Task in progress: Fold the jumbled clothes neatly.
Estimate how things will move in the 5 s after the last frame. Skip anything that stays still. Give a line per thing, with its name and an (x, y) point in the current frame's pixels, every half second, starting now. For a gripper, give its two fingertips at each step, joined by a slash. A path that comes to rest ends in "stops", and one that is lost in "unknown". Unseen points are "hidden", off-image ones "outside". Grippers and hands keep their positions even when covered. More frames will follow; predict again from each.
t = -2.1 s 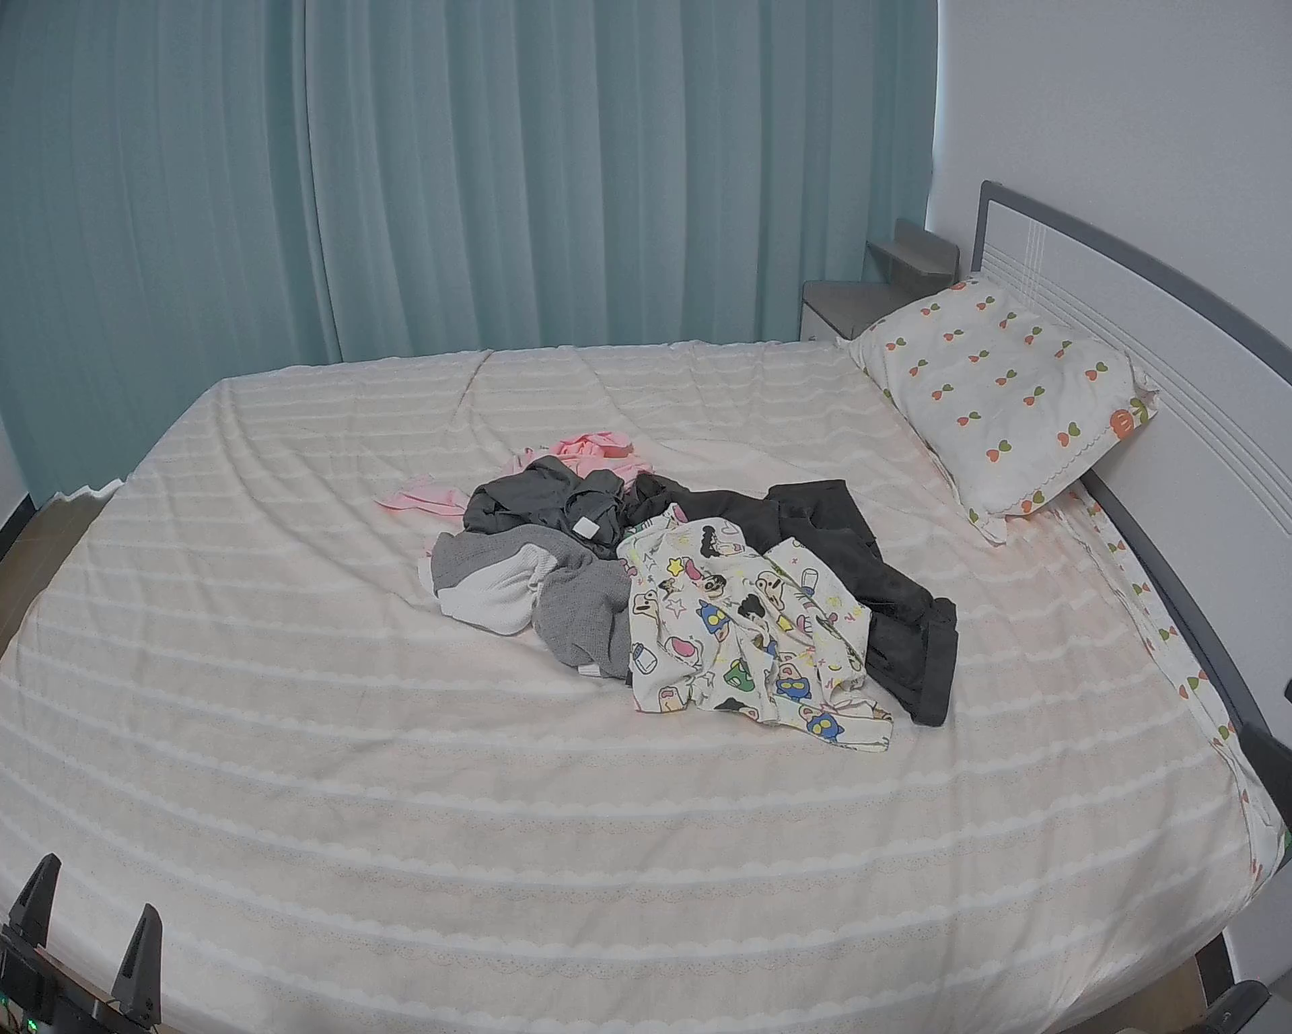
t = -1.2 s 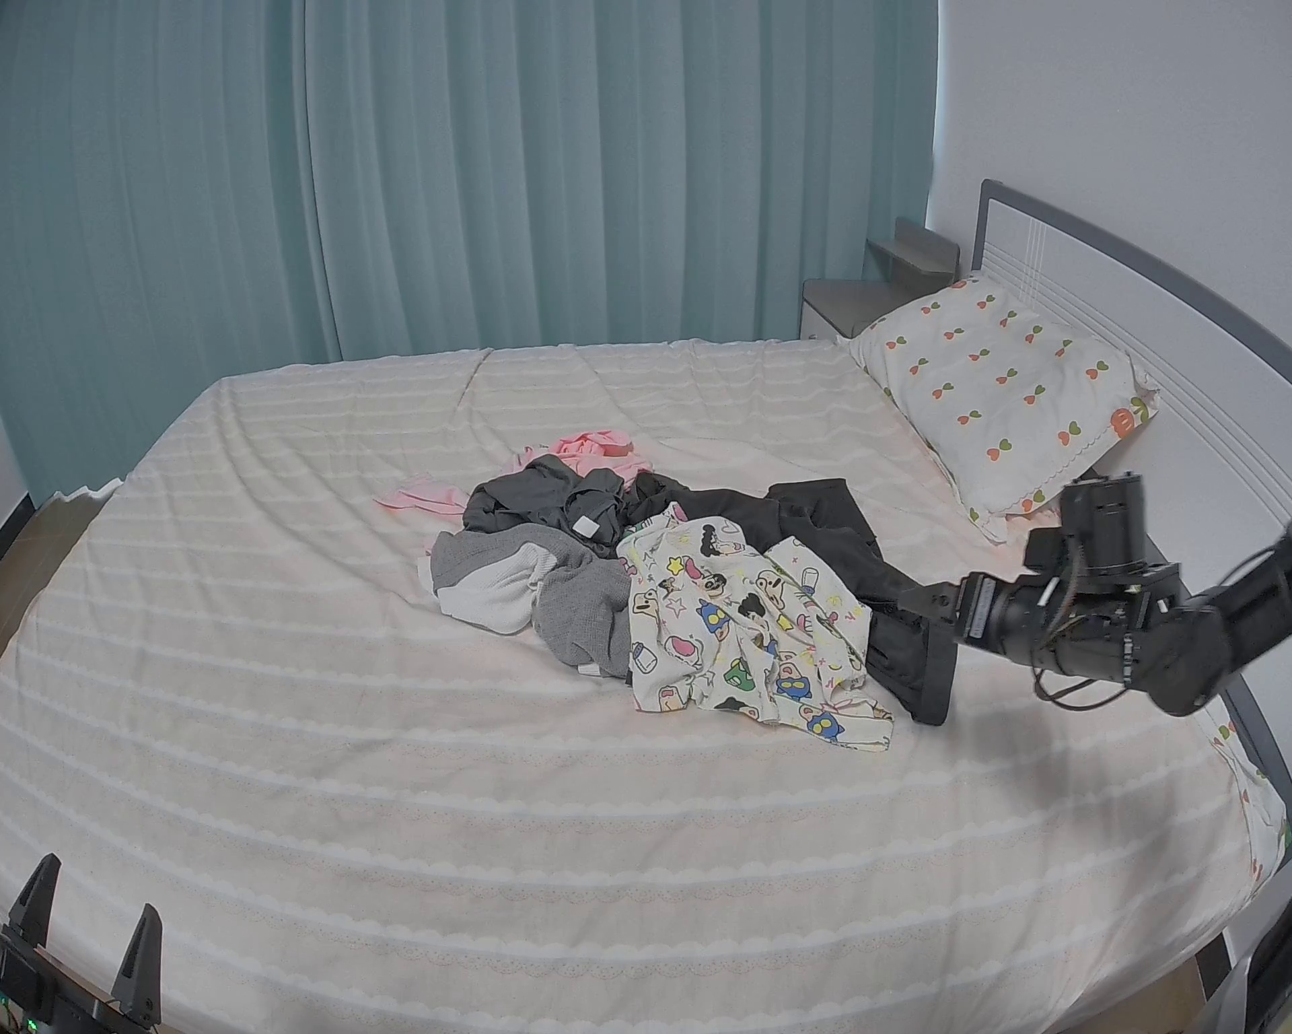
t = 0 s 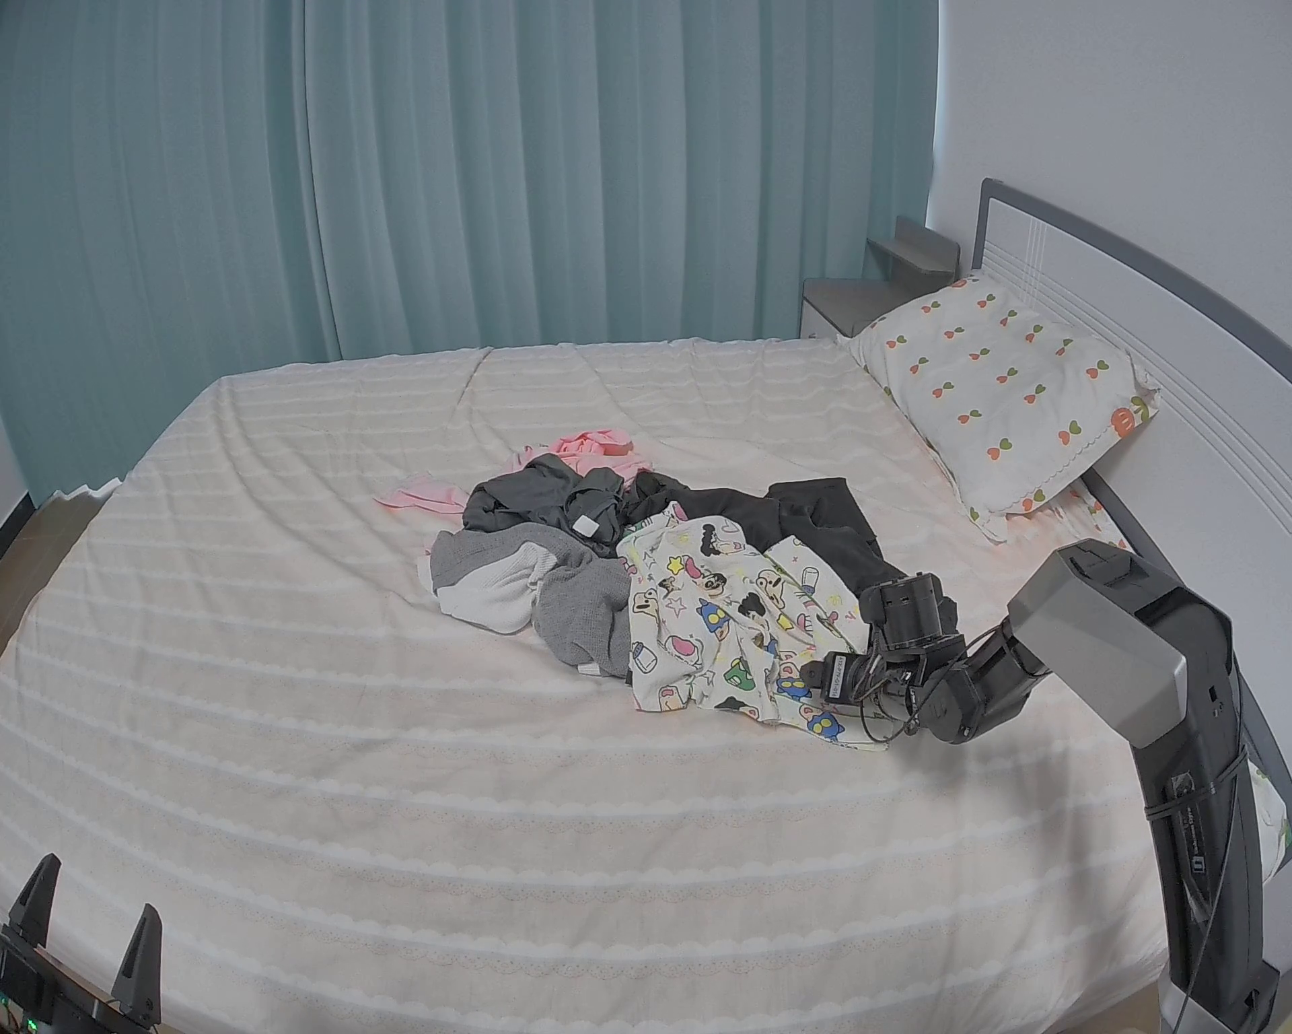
white cartoon-print pajama shirt: (745, 630) (745, 630) (752, 632) (763, 636) (763, 643) (764, 649) (766, 651) (768, 653) (773, 654) (778, 656) (794, 668)
robot's left gripper: (59, 860)/(151, 908) (59, 860)/(151, 908) (59, 860)/(151, 908) (59, 860)/(151, 908) (59, 860)/(151, 908) (59, 860)/(151, 908) (59, 860)/(151, 908) (59, 860)/(151, 908) (59, 860)/(151, 908) (57, 854)/(151, 907) (84, 732)/(168, 835)
robot's right gripper: (808, 671)/(884, 680) (839, 685)/(845, 685) (846, 673)/(850, 674) (880, 670)/(883, 671) (888, 729)/(899, 729) (861, 758)/(933, 751) (847, 748)/(916, 733) (875, 759)/(878, 758) (884, 750)/(887, 750) (899, 695)/(901, 695) (864, 599)/(866, 599)

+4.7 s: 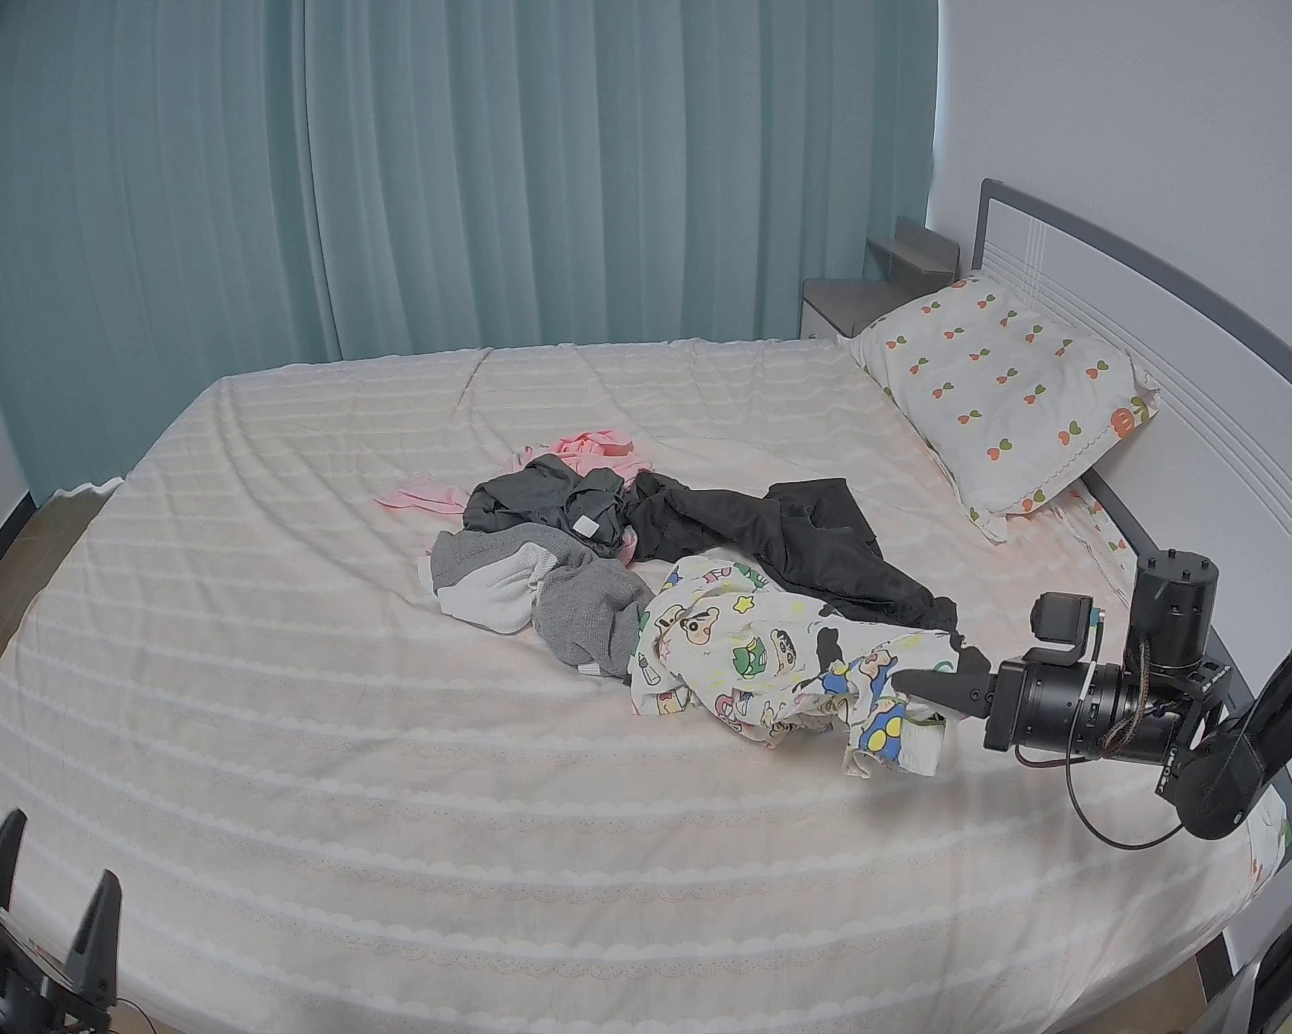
white cartoon-print pajama shirt: (779, 658) (803, 674) (793, 646) (780, 664) (756, 708) (769, 728) (790, 741) (779, 740) (719, 717) (690, 696) (670, 675)
robot's left gripper: (20, 799)/(104, 866) (196, 742)/(280, 850) (447, 801)/(530, 897) (550, 844)/(638, 925) (570, 913)/(651, 991) (593, 909)/(673, 975) (629, 952)/(632, 954) (517, 779)/(521, 779) (394, 591)/(398, 589) (301, 454)/(305, 451) (305, 488)/(309, 486)
robot's right gripper: (892, 670)/(894, 669) (845, 539)/(846, 539) (806, 366)/(806, 370) (791, 356)/(790, 360) (747, 423)/(748, 426) (732, 431)/(733, 434) (790, 430)/(791, 433) (938, 534)/(939, 536) (940, 539)/(942, 541) (947, 416)/(949, 418) (943, 448)/(945, 450)

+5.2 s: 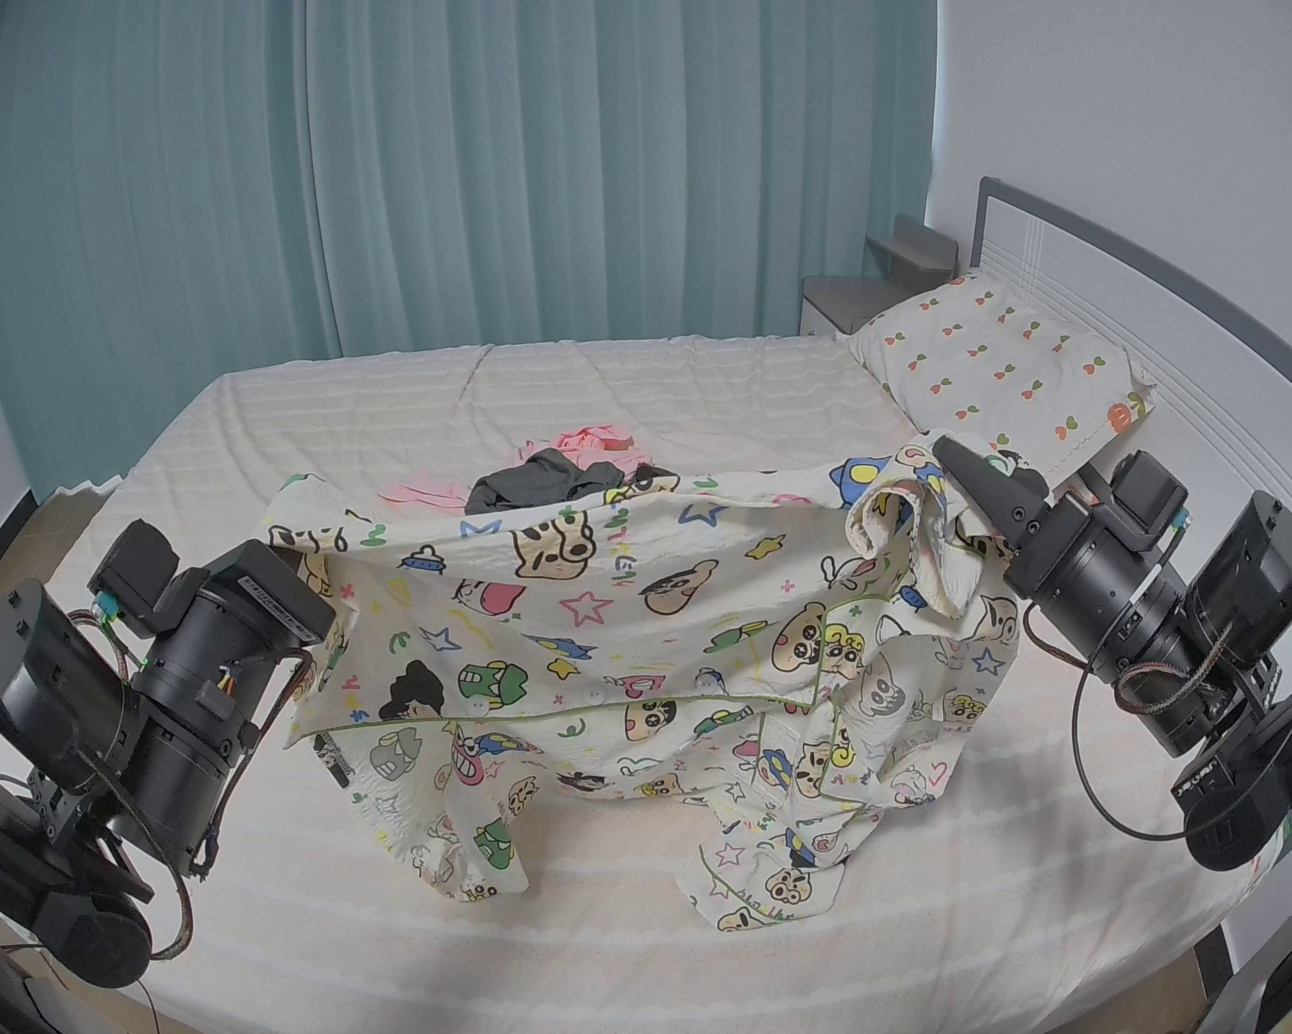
white cartoon-print pajama shirt: (662, 666) (669, 660) (675, 658) (672, 662) (670, 673) (670, 679) (666, 693) (670, 695) (680, 672) (690, 650) (711, 663)
robot's left gripper: (309, 495)/(313, 493) (312, 505)/(316, 503) (306, 507)/(311, 504) (300, 508)/(304, 506) (299, 507)/(303, 505) (300, 509)/(304, 507) (310, 514)/(315, 513) (314, 516)/(318, 514) (313, 515)/(318, 513) (305, 502)/(309, 500) (268, 492)/(273, 491)
robot's right gripper: (944, 446)/(946, 448) (958, 434)/(959, 435) (962, 429)/(964, 431) (951, 438)/(953, 440) (944, 443)/(946, 444) (930, 456)/(933, 457) (915, 473)/(917, 474) (922, 466)/(924, 468) (947, 444)/(949, 445) (1006, 396)/(1007, 398) (1121, 354)/(1119, 356)

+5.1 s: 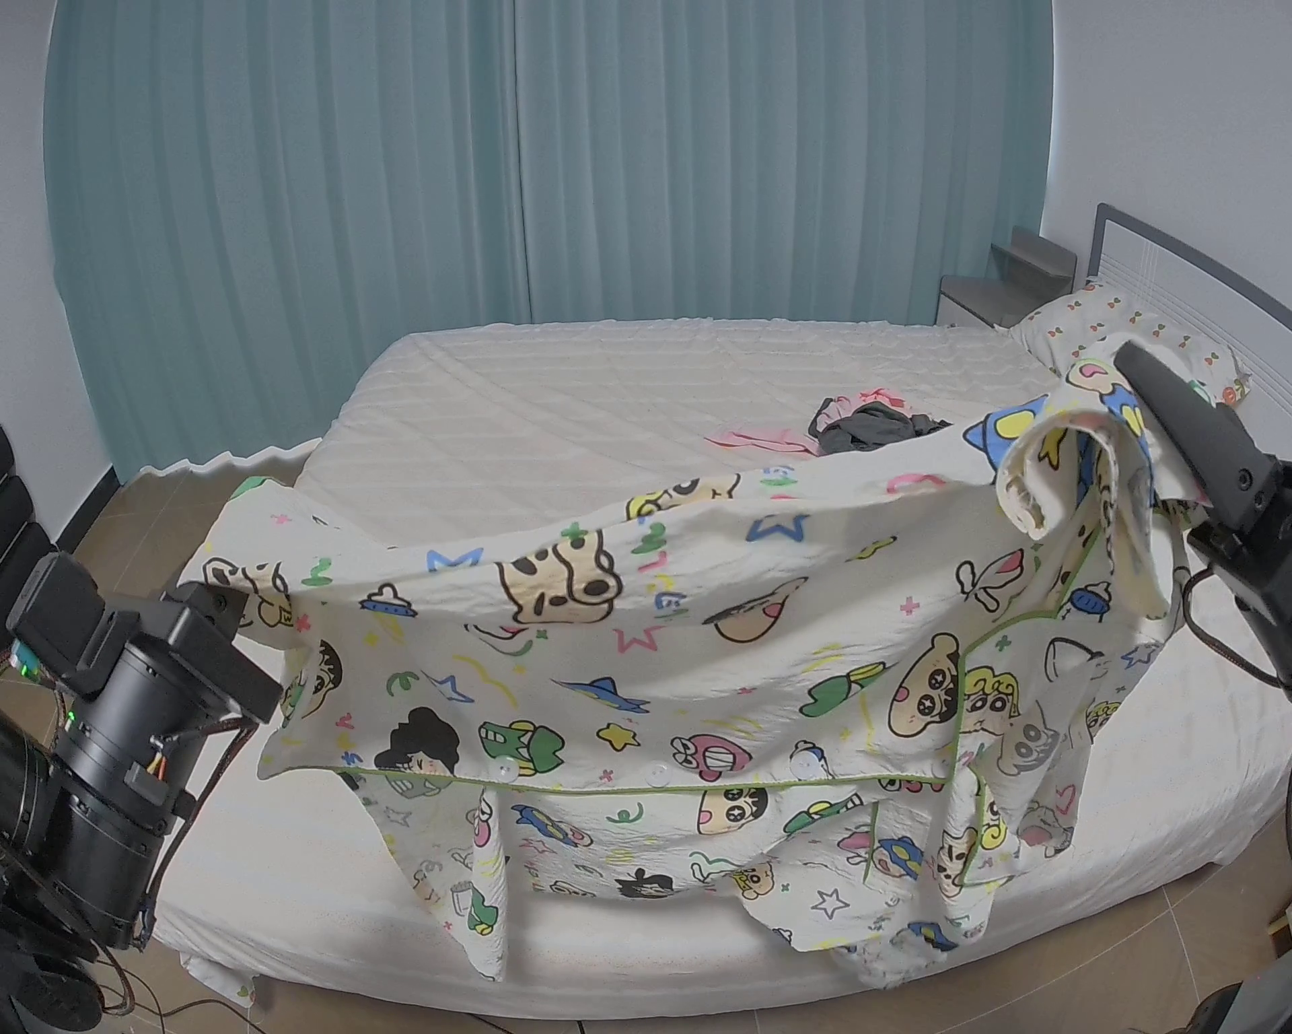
white cartoon-print pajama shirt: (719, 677) (731, 723) (719, 727) (713, 747) (704, 782) (691, 822) (686, 843) stops
robot's left gripper: (264, 503)/(269, 503) (290, 577)/(295, 578) (339, 589)/(344, 588) (392, 567)/(397, 566) (444, 582)/(448, 581) (457, 613)/(461, 613) (409, 634)/(489, 620) (364, 612)/(438, 591) (339, 617)/(411, 595) (318, 609)/(391, 585) (296, 602)/(371, 572)
robot's right gripper: (1140, 346)/(1137, 347) (1075, 409)/(1075, 410) (997, 481)/(999, 482) (966, 495)/(970, 495) (906, 533)/(909, 534) (867, 591)/(870, 592) (822, 592)/(882, 623) (863, 550)/(907, 603) (886, 528)/(912, 596) (909, 547)/(934, 620) (923, 606)/(962, 672)

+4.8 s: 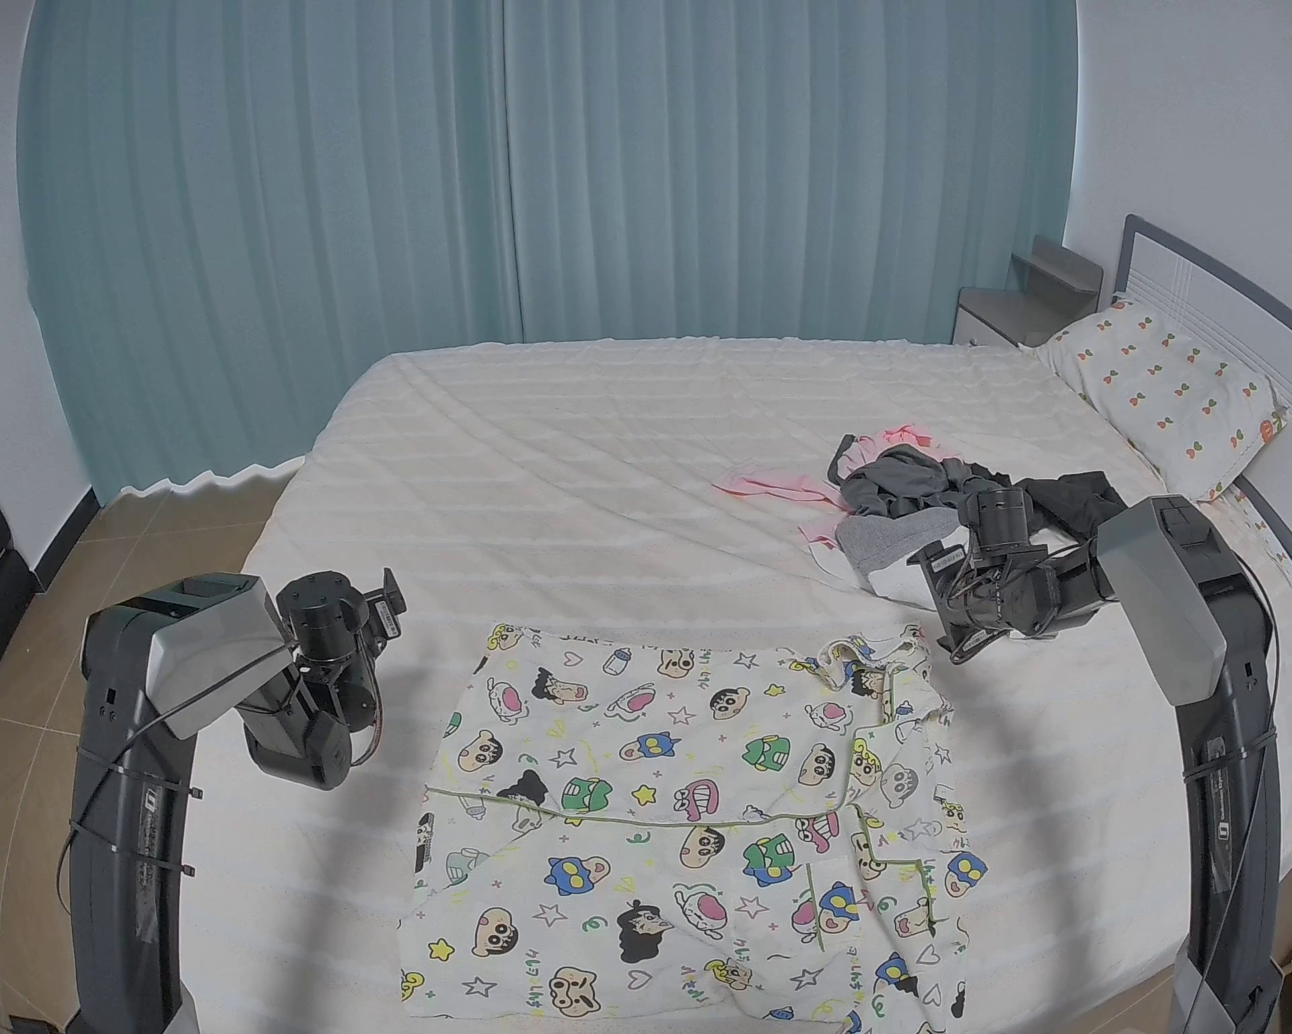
white cartoon-print pajama shirt: (690, 836) (690, 836) (690, 836) (690, 836) (690, 836) (692, 836) (702, 834) (725, 830) (743, 828) (743, 828) (742, 805)
robot's left gripper: (303, 602)/(378, 575) (299, 625)/(370, 582) (342, 691)/(395, 620) (340, 694)/(393, 622) (337, 694)/(390, 621) (337, 693)/(390, 621) (341, 698)/(396, 627) (363, 722)/(423, 655) (381, 756)/(445, 695) (404, 802)/(476, 756) (417, 839)/(491, 798)
robot's right gripper: (918, 570)/(947, 642) (933, 662)/(984, 715) (944, 747)/(1009, 763) (908, 750)/(979, 757) (897, 760)/(964, 765) (934, 760)/(938, 760) (985, 743)/(988, 744) (1025, 729)/(1029, 729) (1027, 721)/(1058, 724) (1006, 712)/(1073, 719) (949, 826)/(1020, 820)

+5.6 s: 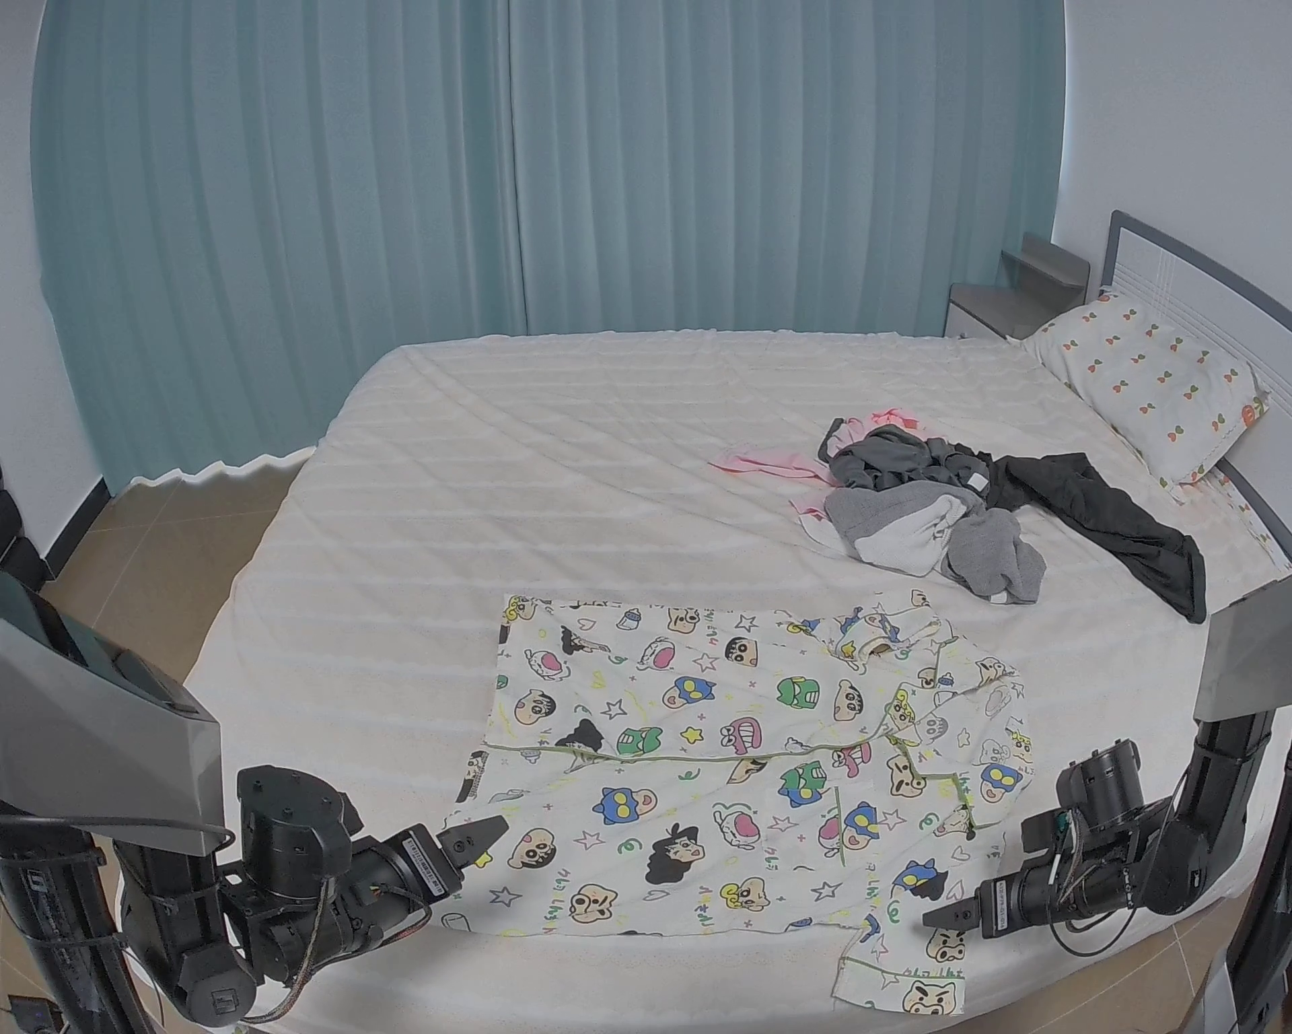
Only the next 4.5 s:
robot's left gripper: (423, 864)/(498, 826) (422, 875)/(500, 839) (422, 877)/(501, 842) (420, 877)/(499, 842) (416, 890)/(503, 867) (419, 907)/(510, 895) (429, 906)/(516, 899) (443, 905)/(448, 905) (424, 928)/(429, 928) (411, 949)/(416, 949)
robot's right gripper: (924, 920)/(998, 900) (891, 934)/(970, 912) (943, 946)/(947, 945) (971, 956)/(974, 955) (986, 966)/(990, 964) (987, 963)/(990, 961) (987, 963)/(990, 961) (986, 963)/(990, 961) (992, 976)/(996, 974) (992, 979)/(995, 977)

